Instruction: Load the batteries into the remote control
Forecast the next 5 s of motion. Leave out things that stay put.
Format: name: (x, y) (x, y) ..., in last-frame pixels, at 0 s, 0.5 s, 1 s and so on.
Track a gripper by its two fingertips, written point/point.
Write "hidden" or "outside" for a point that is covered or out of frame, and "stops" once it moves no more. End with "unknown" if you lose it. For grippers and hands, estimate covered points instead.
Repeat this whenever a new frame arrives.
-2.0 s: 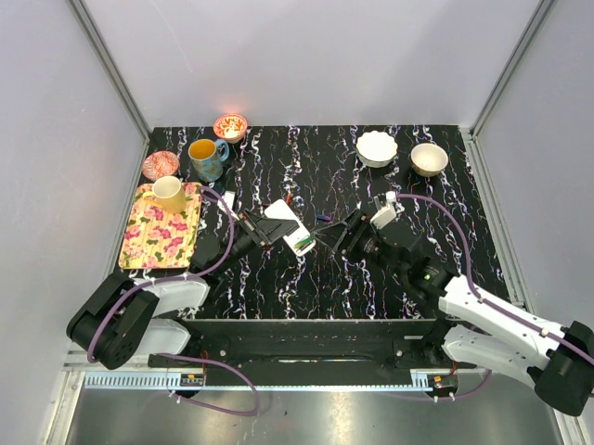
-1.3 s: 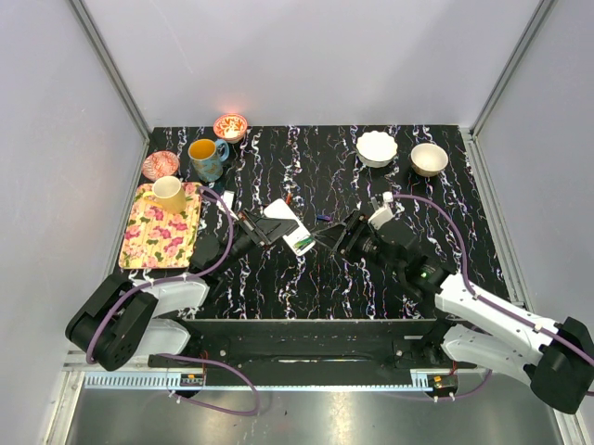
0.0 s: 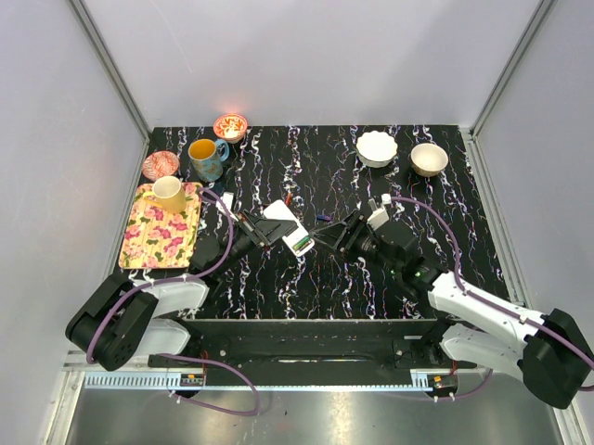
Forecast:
white remote control: (289, 228) (288, 227) (287, 226) (287, 224) (288, 219) (287, 218) (287, 216) (287, 213) (289, 212) (291, 215) (292, 216)
green battery: (302, 242) (301, 241) (300, 240) (300, 238) (300, 234) (299, 233) (301, 231) (301, 228) (302, 227) stops
robot's left gripper: (296, 222)/(296, 221) (294, 221)/(294, 220) (294, 220)/(294, 219) (293, 218)/(294, 217) (295, 213)/(295, 212) (294, 210)/(294, 208) (294, 209)/(294, 208) (294, 207)/(293, 205) (296, 206)/(295, 205) (300, 209)/(300, 208) (303, 211)/(302, 208)
robot's right gripper: (311, 234)/(319, 243) (311, 234)/(317, 241) (309, 234)/(315, 240) (307, 232)/(313, 237) (307, 229)/(314, 234) (304, 232)/(310, 236) (300, 237)/(308, 242) (302, 235)/(309, 241) (303, 234)/(310, 239) (301, 231)/(305, 233) (303, 231)/(304, 232)

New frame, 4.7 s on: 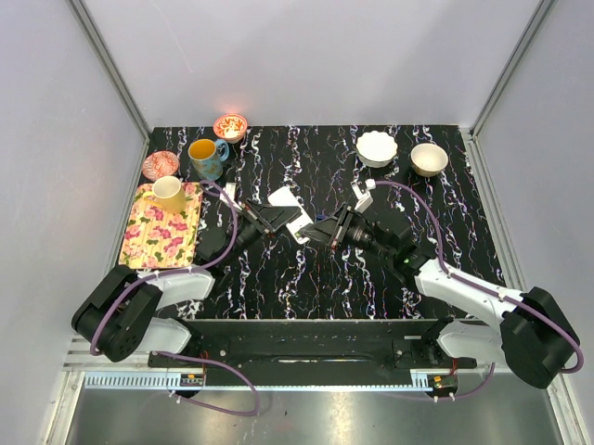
white remote control: (291, 215) (293, 216) (295, 217) (293, 218) (286, 226) (280, 238) (281, 247) (282, 248) (283, 247) (284, 247) (287, 235)
green battery: (304, 230) (306, 231) (308, 232) (305, 233) (297, 241) (289, 254) (289, 264) (290, 265) (290, 264) (291, 264) (296, 251)
robot's left gripper: (301, 209)/(300, 208) (307, 215)/(306, 212) (309, 216)/(309, 214) (306, 218)/(305, 216) (297, 220)/(297, 219) (291, 240)/(291, 239) (293, 248)/(293, 247) (294, 249)/(294, 248) (295, 248)/(295, 247) (295, 248)/(296, 247) (295, 236)/(296, 234)
robot's right gripper: (302, 231)/(304, 232) (306, 232)/(307, 233) (305, 232)/(307, 233) (307, 237)/(320, 241) (336, 221)/(362, 224) (347, 233)/(376, 230) (347, 236)/(373, 231) (348, 236)/(371, 230) (351, 234)/(367, 229) (352, 232)/(367, 230) (358, 235)/(374, 234)

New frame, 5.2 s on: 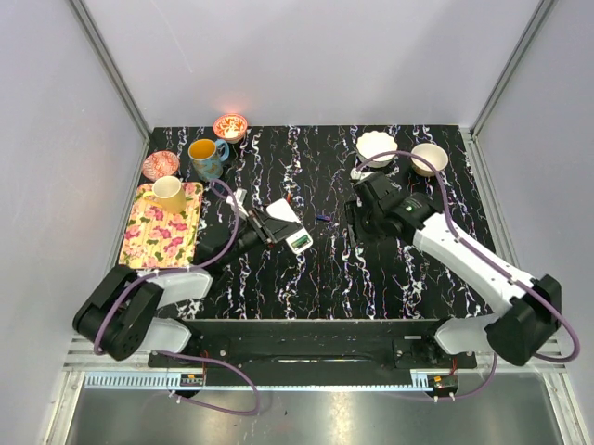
white remote control: (290, 226) (302, 229) (299, 233) (302, 238) stops
green battery: (301, 241) (314, 242) (309, 247) hidden hidden hidden hidden hidden hidden hidden hidden
robot's left gripper: (301, 226)/(302, 225) (313, 228)/(314, 227) (312, 232)/(313, 230) (316, 239)/(317, 237) stops
robot's right gripper: (349, 241)/(366, 238) (328, 251)/(345, 244) (319, 262)/(334, 254) stops

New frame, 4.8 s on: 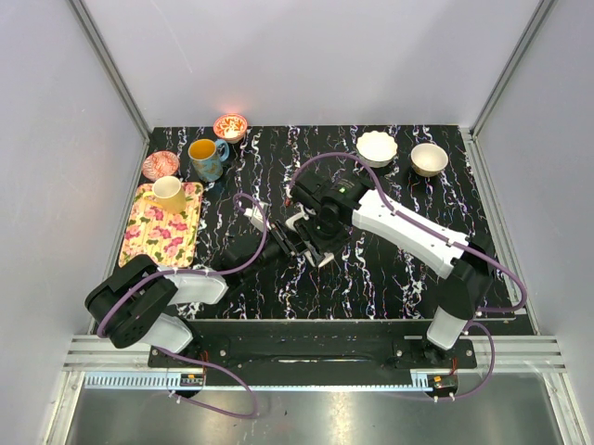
white remote control: (305, 240) (306, 240) (307, 239) (309, 239) (311, 239) (313, 239) (315, 240) (317, 241) (316, 240) (306, 226) (306, 225)
white battery cover: (323, 256) (322, 255) (322, 254) (323, 254) (324, 254) (326, 255) (327, 256) (328, 257) (326, 255) (317, 244) (317, 243)
robot's left gripper: (319, 240)/(320, 239) (319, 240)/(321, 239) (320, 240)/(321, 238) (322, 239)/(323, 237) (324, 240)/(325, 238) (325, 240)/(326, 238) (327, 240)/(328, 238) (328, 241)/(329, 240) (329, 241)/(330, 239) (318, 227)/(318, 225) (318, 225)/(319, 224)
robot's right gripper: (318, 263)/(333, 254) (318, 260)/(333, 251) (317, 261)/(333, 252) (319, 260)/(334, 251) (320, 260)/(336, 252) (321, 260)/(337, 252) (320, 260)/(339, 251) (318, 259)/(344, 247) (316, 237)/(348, 227) (319, 241)/(345, 243) (315, 233)/(328, 238)

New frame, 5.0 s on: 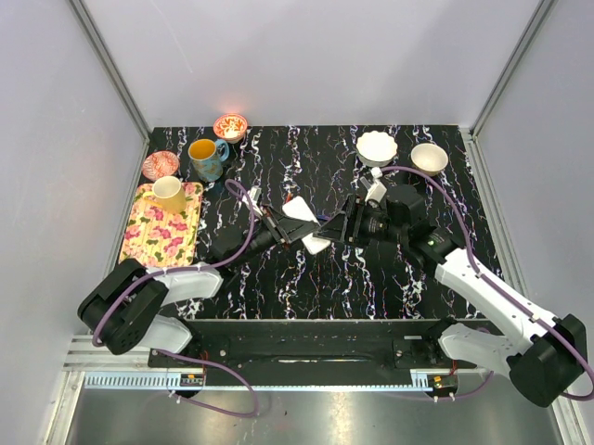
white remote control: (306, 225) (306, 223) (305, 221) (304, 220) (307, 222) (311, 224) (316, 216) (322, 218) (322, 221) (335, 210) (377, 208)
white battery cover: (317, 243) (317, 241) (316, 239) (316, 238) (318, 240) (321, 243) (326, 235) (330, 239) (329, 243) hidden hidden
robot's left gripper: (318, 225)/(319, 224) (319, 224)/(319, 222) (319, 221)/(319, 219) (319, 221)/(319, 219) (322, 224)/(322, 223) (326, 228)/(327, 227) (333, 221)/(334, 220) (335, 218)/(336, 217) (337, 228)/(338, 227) (326, 240)/(325, 232) (271, 219)/(283, 214)
robot's right gripper: (315, 234)/(327, 238) (312, 239)/(322, 243) (314, 243)/(319, 245) (314, 243)/(318, 245) (315, 246)/(319, 248) (318, 248)/(322, 250) (324, 239)/(328, 242) (324, 236)/(328, 239) (324, 242)/(326, 242) (328, 234)/(330, 234) (389, 222)/(394, 222)

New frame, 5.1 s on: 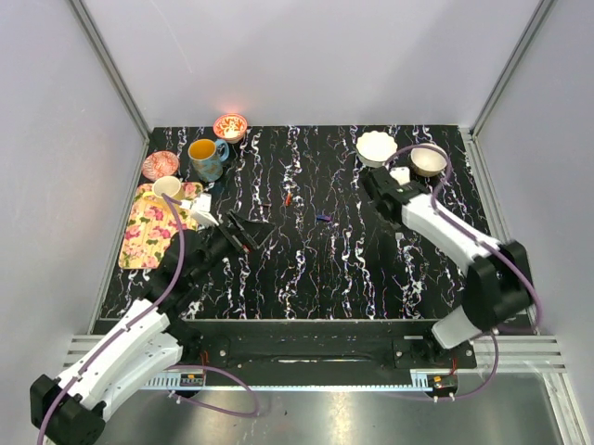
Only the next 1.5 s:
white remote control: (392, 209) (387, 222) stops
robot's left gripper: (257, 231)/(275, 224) (249, 249)/(271, 243) (247, 252)/(270, 246) (240, 257)/(265, 250)
robot's right gripper: (398, 229)/(403, 229) (392, 232)/(396, 231) (378, 236)/(398, 232) (362, 215)/(392, 219)

